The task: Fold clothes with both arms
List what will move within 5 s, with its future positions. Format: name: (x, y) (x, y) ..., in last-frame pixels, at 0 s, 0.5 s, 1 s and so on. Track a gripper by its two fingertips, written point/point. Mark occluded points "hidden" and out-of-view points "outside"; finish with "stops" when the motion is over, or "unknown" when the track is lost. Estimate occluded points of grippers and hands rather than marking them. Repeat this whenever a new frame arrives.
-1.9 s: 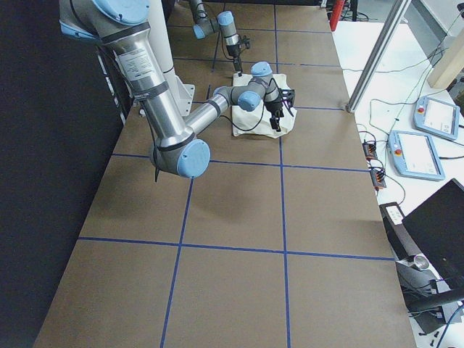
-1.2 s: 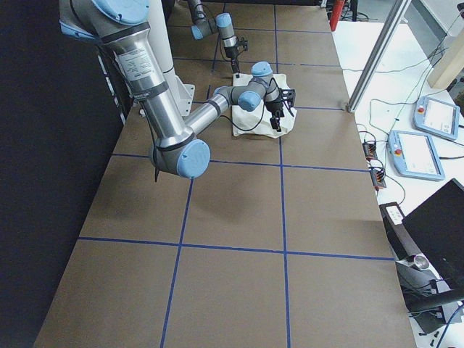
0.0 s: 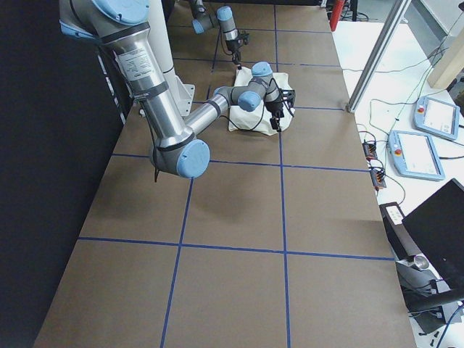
cream folded shirt: (261, 102) (272, 95) (284, 89) (287, 89) stops
robot's left gripper: (240, 71)/(240, 71) (271, 59)/(271, 59) (307, 64)/(307, 64) (317, 63)/(317, 66) (312, 53)/(310, 61) (311, 52)/(308, 60) stops
robot's right gripper: (282, 118)/(280, 131) (283, 118)/(280, 131) (284, 118)/(281, 132) (284, 116)/(281, 129) (284, 105)/(280, 117) (275, 103)/(272, 112) (269, 105)/(266, 112) (265, 106)/(263, 112) (263, 107)/(261, 113) (262, 109)/(261, 111) (262, 109)/(262, 109)

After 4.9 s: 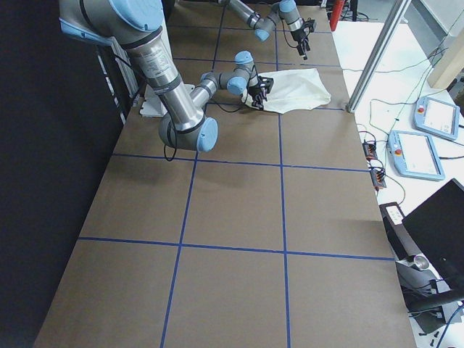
cream folded shirt: (289, 91) (279, 97) (270, 102) (270, 102) (270, 102) (270, 102) (270, 102) (269, 103) (267, 104) stops
robot's left gripper: (309, 52)/(306, 60) (309, 52)/(306, 60) (309, 52)/(306, 60) (305, 53)/(302, 61) (294, 53)/(290, 59) stops
robot's right gripper: (262, 109)/(262, 109) (254, 113)/(254, 114) (238, 116)/(237, 118) (235, 108)/(233, 117) (230, 104)/(231, 115) (229, 108)/(230, 112) (228, 108)/(229, 111) (228, 109)/(228, 109) (228, 114)/(228, 114) (219, 115)/(218, 118) (231, 100)/(229, 113)

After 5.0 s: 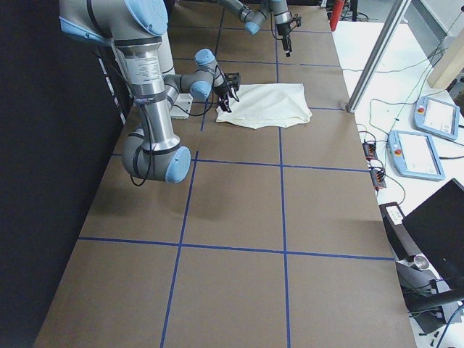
robot's left gripper: (291, 53)/(289, 58) (264, 62)/(264, 65) (234, 73)/(237, 73) (224, 80)/(227, 81) (218, 84)/(221, 86) stops
robot's right gripper: (232, 99)/(230, 112) (237, 98)/(233, 113) (241, 102)/(234, 118) (242, 104)/(235, 120) stops

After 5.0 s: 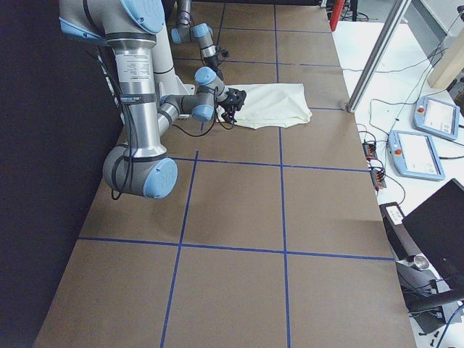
cream folded shirt: (265, 105) (265, 105) (265, 105) (265, 105) (265, 105) (265, 105) (265, 105) (265, 104) (264, 103) (255, 100) (249, 99)
robot's left gripper: (220, 87)/(223, 88) (220, 87)/(223, 89) (222, 89)/(222, 89) (222, 88)/(222, 88) (222, 88)/(222, 88) (222, 88)/(222, 88) (222, 88)/(222, 88) (222, 88)/(222, 88) (220, 83)/(220, 84) (212, 60)/(213, 60) (226, 54)/(226, 54)
robot's right gripper: (243, 105)/(236, 121) (243, 105)/(236, 121) (243, 106)/(236, 122) (243, 105)/(235, 117) (241, 111)/(233, 123) (237, 114)/(230, 125) (236, 115)/(230, 124) (233, 120)/(233, 120) (234, 111)/(233, 112) (225, 95)/(224, 96) (229, 97)/(229, 98)

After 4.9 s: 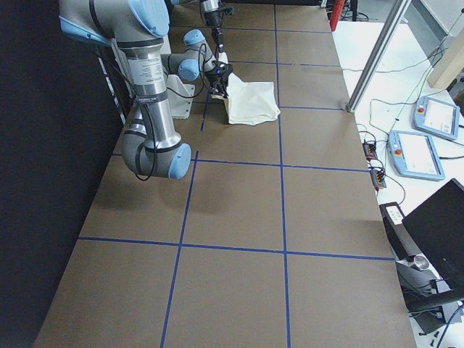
cream folded shirt: (248, 99) (252, 100) (255, 101) stops
robot's left gripper: (220, 53)/(220, 53) (248, 57)/(248, 57) (260, 69)/(260, 69) (263, 73)/(263, 73) (264, 66)/(265, 71) (265, 62)/(266, 68) (266, 62)/(266, 68) (265, 62)/(266, 68) (265, 63)/(265, 68) (261, 67)/(256, 70) (259, 70)/(248, 73)
robot's right gripper: (225, 97)/(225, 97) (246, 100)/(246, 101) (260, 109)/(260, 110) (264, 114)/(263, 115) (266, 100)/(263, 109) (258, 90)/(256, 103) (258, 101)/(257, 112) (267, 111)/(266, 120) (279, 111)/(279, 120) (290, 103)/(290, 111) (291, 101)/(292, 114)

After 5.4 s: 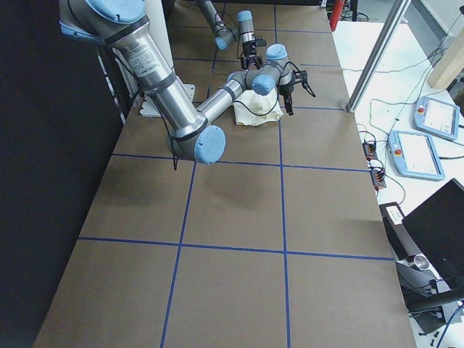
robot's left gripper: (260, 75)/(249, 77) (254, 78)/(244, 78) (247, 82)/(237, 82) (244, 84)/(234, 83) (238, 86)/(227, 85) (234, 86)/(223, 83) (241, 79)/(230, 75) (246, 70)/(240, 65) (240, 80)/(240, 74) (238, 84)/(238, 78) (239, 86)/(240, 81)

